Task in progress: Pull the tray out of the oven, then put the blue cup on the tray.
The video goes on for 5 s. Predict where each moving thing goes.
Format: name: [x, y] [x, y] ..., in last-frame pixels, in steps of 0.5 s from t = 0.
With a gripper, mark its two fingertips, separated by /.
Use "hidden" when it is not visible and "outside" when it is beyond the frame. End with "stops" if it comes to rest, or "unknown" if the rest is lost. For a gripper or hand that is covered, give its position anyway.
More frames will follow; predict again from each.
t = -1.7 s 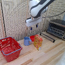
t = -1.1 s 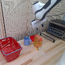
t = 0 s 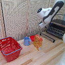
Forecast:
dark oven tray: [58, 28] [58, 28] [58, 28] [58, 28] [58, 28] [58, 28] [58, 28] [57, 29] [57, 29] [56, 30] [56, 30]
gripper: [52, 24]/[47, 28] [54, 26]/[50, 29] [56, 27]/[51, 30] [58, 28]/[54, 31] [58, 29]/[54, 32] [58, 31]/[56, 32] [58, 30]/[57, 31] [55, 31]/[55, 31] [54, 31]/[54, 31] [53, 32]/[53, 32] [53, 32]/[52, 33]

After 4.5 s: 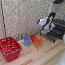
gripper: [53, 32]/[53, 32] [53, 32]/[52, 33] [53, 28]/[50, 31] [53, 23]/[48, 27] [49, 23]/[44, 26] [43, 25]/[38, 27] [38, 27]/[33, 27] [33, 28]/[28, 28] [30, 29]/[24, 28] [32, 30]/[27, 29] [35, 30]/[30, 30]

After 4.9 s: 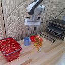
blue cup: [27, 41] [27, 41] [27, 41] [27, 41] [27, 41] [27, 41] [28, 38] [28, 31] [29, 24] [34, 22] [39, 19]
gripper: [35, 30]/[30, 30] [34, 33]/[29, 34] [33, 37]/[28, 37] [33, 39]/[28, 40] [33, 41]/[29, 41] [31, 40]/[30, 40] [31, 38]/[30, 38] [31, 31]/[30, 31] [31, 24]/[31, 24] [36, 19]/[35, 19] [43, 19]/[42, 19]

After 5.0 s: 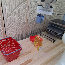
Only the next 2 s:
blue cup: [39, 19] [44, 20] [49, 22] [52, 25] [54, 26]
gripper: [43, 19]/[42, 19] [48, 20]/[48, 20] [53, 22]/[53, 22] [57, 24]/[57, 24] [58, 26]/[58, 26]

